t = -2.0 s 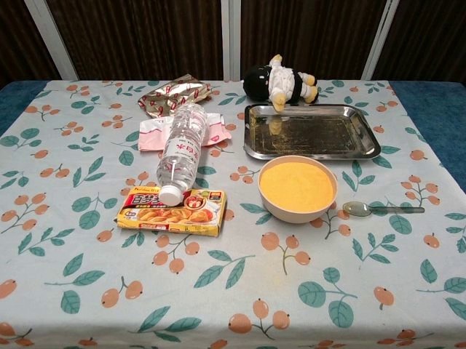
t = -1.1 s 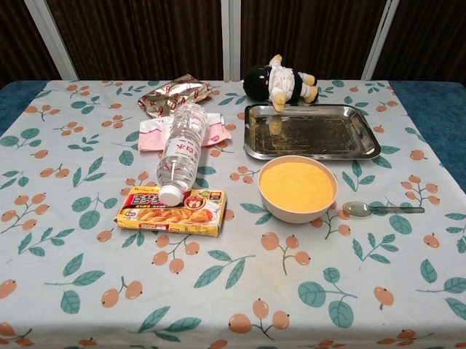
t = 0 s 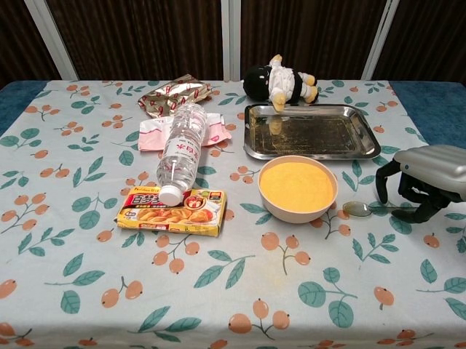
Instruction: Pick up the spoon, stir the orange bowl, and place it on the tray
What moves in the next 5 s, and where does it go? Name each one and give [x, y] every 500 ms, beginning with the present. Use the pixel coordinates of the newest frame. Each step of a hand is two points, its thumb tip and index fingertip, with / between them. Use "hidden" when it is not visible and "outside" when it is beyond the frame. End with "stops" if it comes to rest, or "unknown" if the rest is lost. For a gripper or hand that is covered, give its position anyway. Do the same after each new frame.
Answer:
clear plastic spoon: [383, 209] [383, 208] [385, 178] [326, 135] [304, 176] [304, 175] [304, 175] [303, 177] [304, 169] [301, 162] [296, 170]
robot hand: [393, 213]/[384, 201] [389, 213]/[381, 203] [394, 180]/[385, 173] [336, 131]/[327, 126] [316, 171]/[306, 166] [332, 164]/[306, 148] [319, 175]/[304, 165] [316, 175]/[306, 170] [314, 164]/[305, 159] [309, 158]/[299, 153] [304, 162]/[293, 158]

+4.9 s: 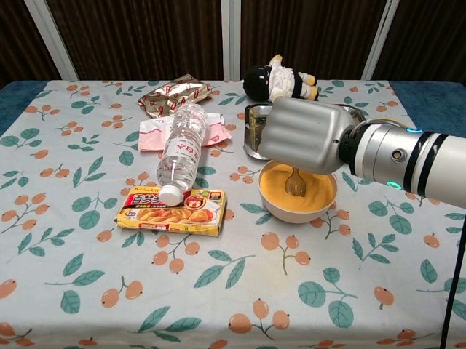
clear plastic spoon: [296, 170] [297, 167] [311, 141] [297, 164] [296, 172] [304, 158] [304, 158] [300, 156] [296, 144] [307, 142] [295, 149]
robot hand: [303, 163]/[293, 159] [307, 157]/[296, 152] [317, 128]/[307, 124] [304, 155]/[294, 150] [305, 164]/[294, 159] [316, 149]/[304, 145] [316, 148]/[303, 144] [307, 148]/[296, 143] [303, 135]/[292, 130] [313, 136]/[302, 132] [302, 140]/[291, 136]

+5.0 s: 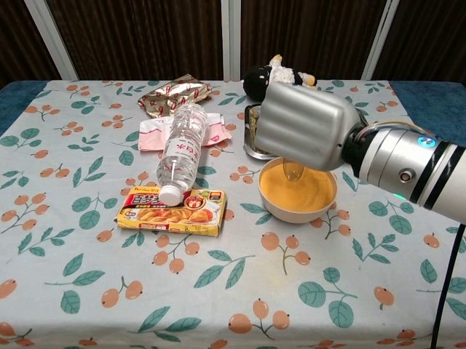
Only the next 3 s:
clear plastic spoon: [295, 149] [298, 135] [309, 120] [314, 122] [320, 137] stops
robot hand: [302, 140]/[291, 136] [306, 127]/[295, 123] [320, 111]/[309, 106] [328, 118]/[318, 108] [356, 131]/[338, 103] [416, 108]/[398, 80] outside

